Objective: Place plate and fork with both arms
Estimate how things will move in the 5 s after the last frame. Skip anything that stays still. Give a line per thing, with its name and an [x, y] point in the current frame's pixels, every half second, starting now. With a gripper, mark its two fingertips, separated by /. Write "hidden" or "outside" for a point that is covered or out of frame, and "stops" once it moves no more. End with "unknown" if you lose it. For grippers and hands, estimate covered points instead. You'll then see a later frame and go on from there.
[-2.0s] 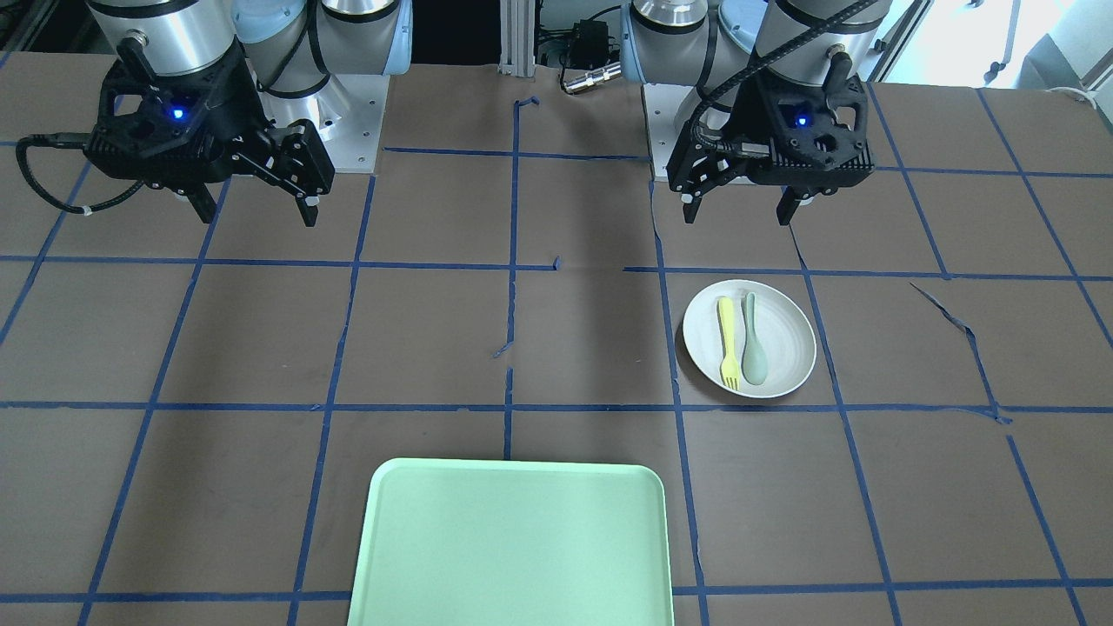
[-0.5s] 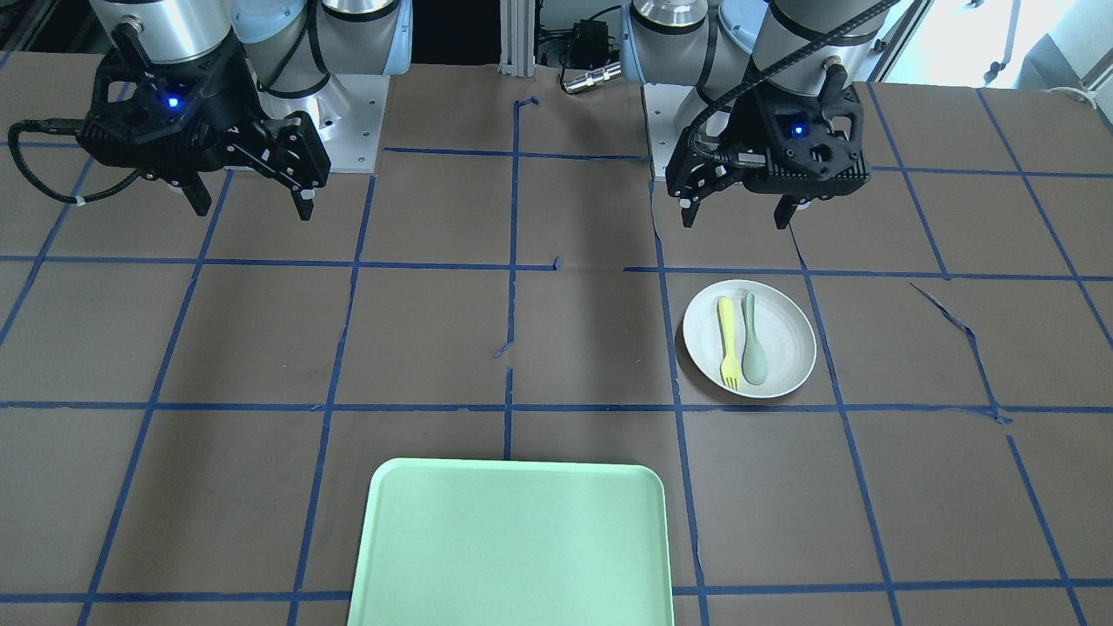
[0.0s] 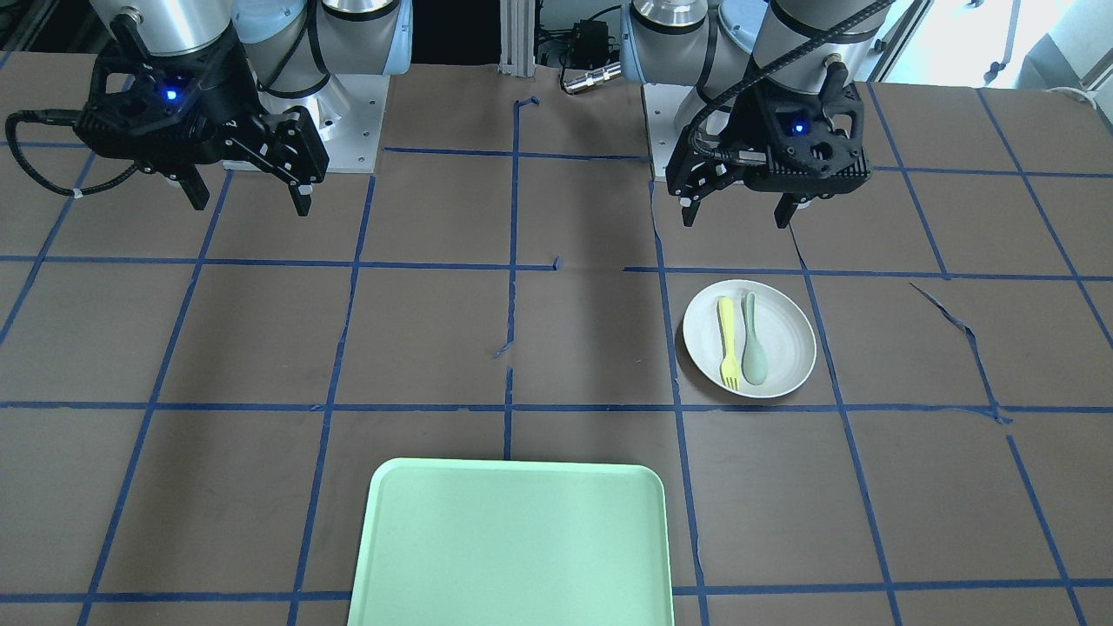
white round plate: [749, 337] [749, 337] [749, 337] [749, 337] [749, 337] [752, 342] [756, 350] [760, 357] [738, 395] [714, 435] [682, 482]
yellow plastic fork: [727, 343] [727, 343] [727, 343] [727, 343] [727, 343] [729, 348] [733, 357] [737, 366] [714, 403] [687, 443] [653, 488]
pale green spoon: [753, 339] [753, 339] [753, 339] [753, 339] [753, 339] [755, 343] [759, 349] [763, 356] [741, 392] [715, 431] [682, 477]
robot's left gripper: [774, 223]/[689, 222] [776, 236]/[694, 235] [828, 291]/[759, 292] [847, 333]/[789, 332] [838, 334]/[791, 334] [815, 338]/[794, 338] [805, 341]/[801, 341] [816, 349]/[813, 349] [834, 357]/[832, 357] [805, 393]/[803, 393] [755, 472]/[752, 472]

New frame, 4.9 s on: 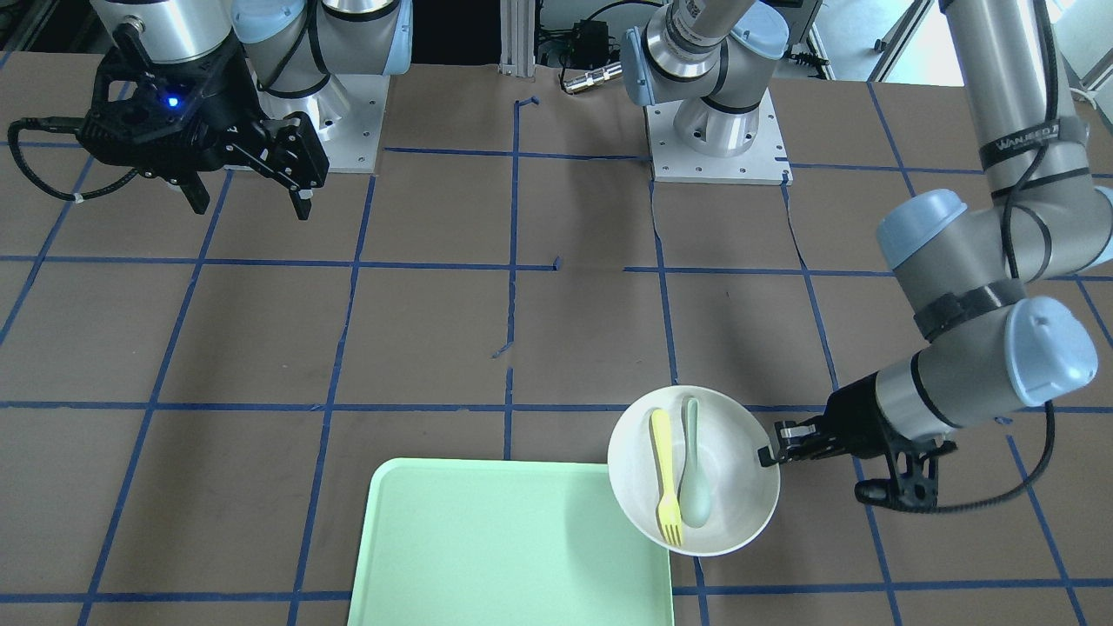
white round plate: [694, 469] [616, 546] [568, 563] [522, 574] [510, 577] stops
yellow plastic fork: [664, 476] [590, 553] [543, 571] [499, 583] [487, 586] stops
pale green spoon: [694, 464] [619, 544] [573, 562] [529, 574] [517, 577] stops
robot's left gripper: [763, 457]/[761, 457] [691, 538]/[688, 538] [613, 574]/[610, 574] [586, 578]/[583, 578] [585, 578]/[580, 579] [624, 567]/[571, 569] [710, 484]/[646, 485] [789, 382]/[716, 385] [793, 307]/[710, 306] [760, 272]/[674, 268] [762, 267]/[677, 264]
robot's right gripper: [302, 214]/[208, 209] [303, 214]/[209, 208] [304, 214]/[211, 208] [304, 214]/[211, 208] [304, 214]/[210, 208] [304, 214]/[211, 209] [304, 214]/[211, 209] [304, 214]/[211, 208] [304, 214]/[211, 208] [304, 215]/[211, 209] [313, 233]/[222, 228]

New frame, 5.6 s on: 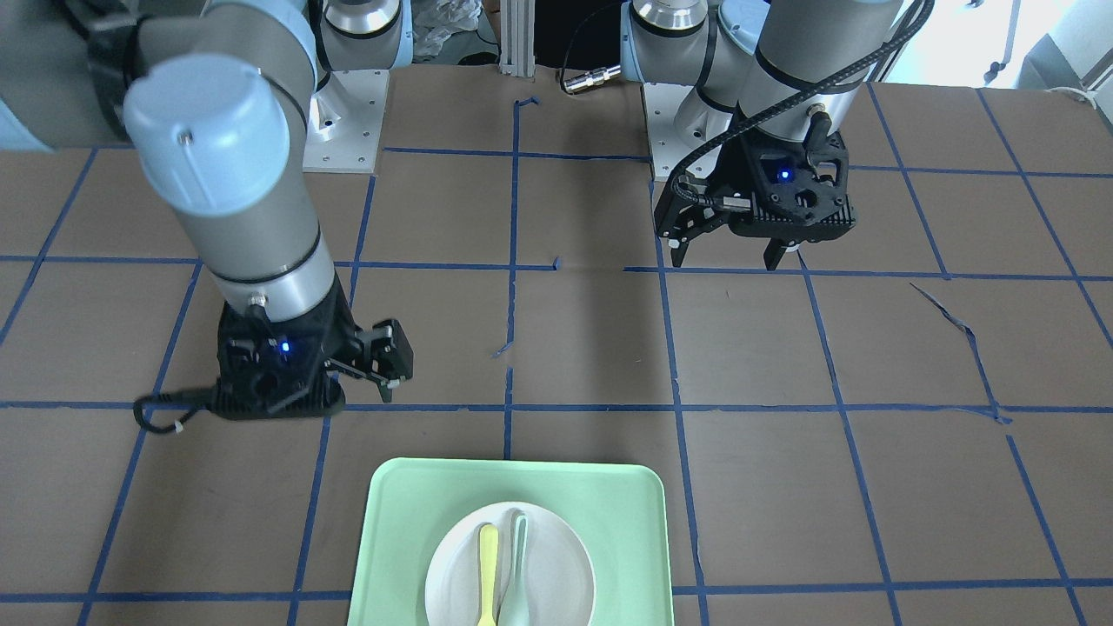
yellow plastic fork: [487, 586] [487, 586] [487, 586] [487, 586] [487, 586] [487, 586] [487, 586] [472, 591] [438, 590] [405, 581] [396, 577]
robot's right gripper: [387, 398]/[296, 403] [464, 513]/[384, 516] [493, 552]/[423, 555] [494, 558]/[454, 560] [503, 561]/[467, 563] [501, 560]/[470, 562] [493, 561]/[476, 562] [486, 553]/[469, 554] [431, 543]/[413, 543] [406, 540]/[390, 541] [411, 539]/[391, 541]

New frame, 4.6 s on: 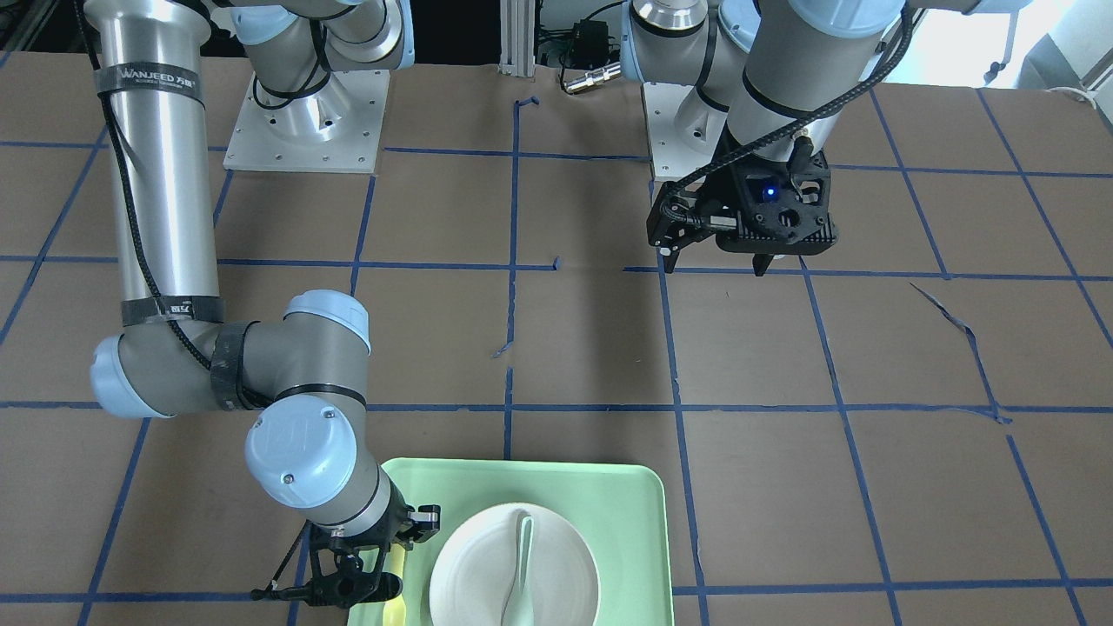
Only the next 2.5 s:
robot's right gripper: [408, 540]/[392, 541] [418, 537]/[382, 540] [412, 487]/[334, 493] [362, 303]/[272, 305] [354, 250]/[264, 251] [345, 248]/[255, 247]

